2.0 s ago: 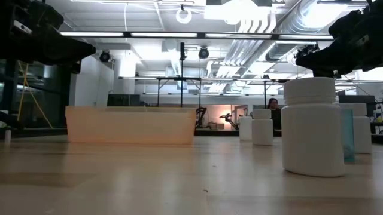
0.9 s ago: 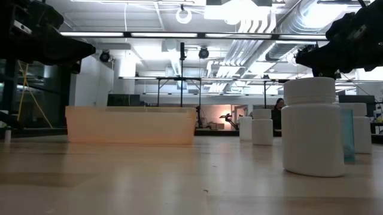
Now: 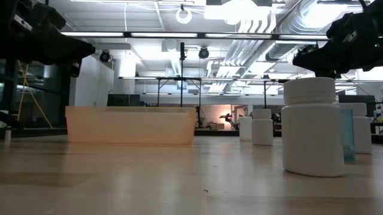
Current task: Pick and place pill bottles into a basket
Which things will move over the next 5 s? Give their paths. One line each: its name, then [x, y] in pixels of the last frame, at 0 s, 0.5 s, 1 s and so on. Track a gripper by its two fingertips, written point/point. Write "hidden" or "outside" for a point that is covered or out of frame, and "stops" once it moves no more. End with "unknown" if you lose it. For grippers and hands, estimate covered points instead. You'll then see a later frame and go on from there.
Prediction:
right gripper: [293, 60]/[293, 63] [291, 37]/[289, 45] [268, 34]/[270, 40] [247, 46]/[253, 50] [232, 77]/[242, 79] [226, 102]/[238, 100] [235, 110]/[247, 109] [238, 115]/[250, 114] [238, 124]/[251, 123] [240, 127]/[251, 125] [241, 126]/[249, 125]

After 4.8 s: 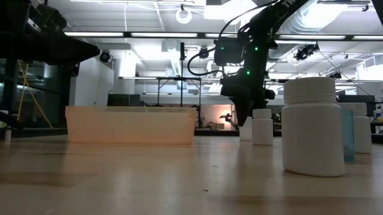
small white pill bottle: [246, 128] [246, 128] [246, 128] [241, 123] [212, 96] [185, 84] [180, 98] [183, 115] [184, 125] hidden hidden
right gripper: [241, 127]/[250, 125] [241, 126]/[248, 125] [240, 126]/[247, 125] [235, 121]/[243, 120] [207, 92]/[214, 91] [182, 79]/[188, 80] [176, 93]/[183, 93] [179, 110]/[186, 110] [181, 120]/[189, 120] [184, 103]/[193, 104] [205, 81]/[211, 82]

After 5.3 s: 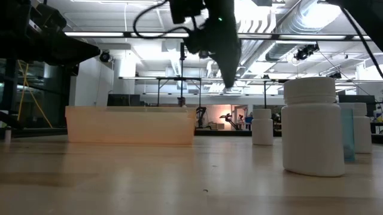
white capped pill bottle: [262, 127] [262, 127] [262, 127] [262, 127] [262, 127] [262, 127] [256, 124] [226, 107] [196, 91] [176, 99] [181, 120]
right gripper: [227, 88]/[231, 87] [221, 86]/[229, 85] [253, 88]/[259, 91] [252, 103]/[257, 106] [256, 111]/[259, 114] [256, 115]/[260, 118] [251, 115]/[255, 118] [222, 99]/[226, 101] [194, 83]/[197, 83] [174, 88]/[178, 89] [177, 108]/[182, 109]

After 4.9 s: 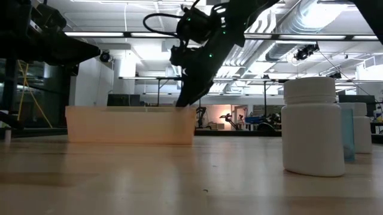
white capped pill bottle: [357, 128] [357, 128] [357, 128] [357, 128] [357, 128] [357, 128] [357, 128] [355, 128] [355, 128] [353, 128] [345, 123]
right gripper: [177, 107]/[181, 109] [177, 109]/[184, 111] [209, 65]/[212, 67] [281, 74]/[289, 72] [306, 85]/[312, 85] [324, 70]/[337, 69] [327, 78]/[344, 76] [353, 110]/[367, 113] [353, 111]/[366, 114] [351, 111]/[363, 113] [341, 108]/[354, 107]

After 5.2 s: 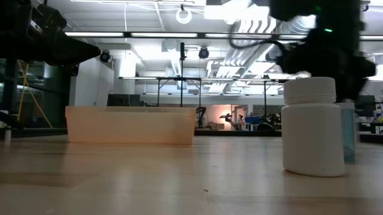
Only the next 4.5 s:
white capped pill bottle: [342, 122] [225, 80] [180, 80] [183, 105] [187, 112] [183, 124] hidden hidden hidden hidden
right gripper: [336, 106]/[351, 105] [218, 76]/[232, 71] [172, 76]/[188, 76] [176, 101]/[191, 97] [180, 104]/[195, 100] [178, 87]/[188, 91] [252, 53]/[259, 56] [304, 79]/[312, 80] [323, 95]/[336, 96] [324, 103]/[337, 105]

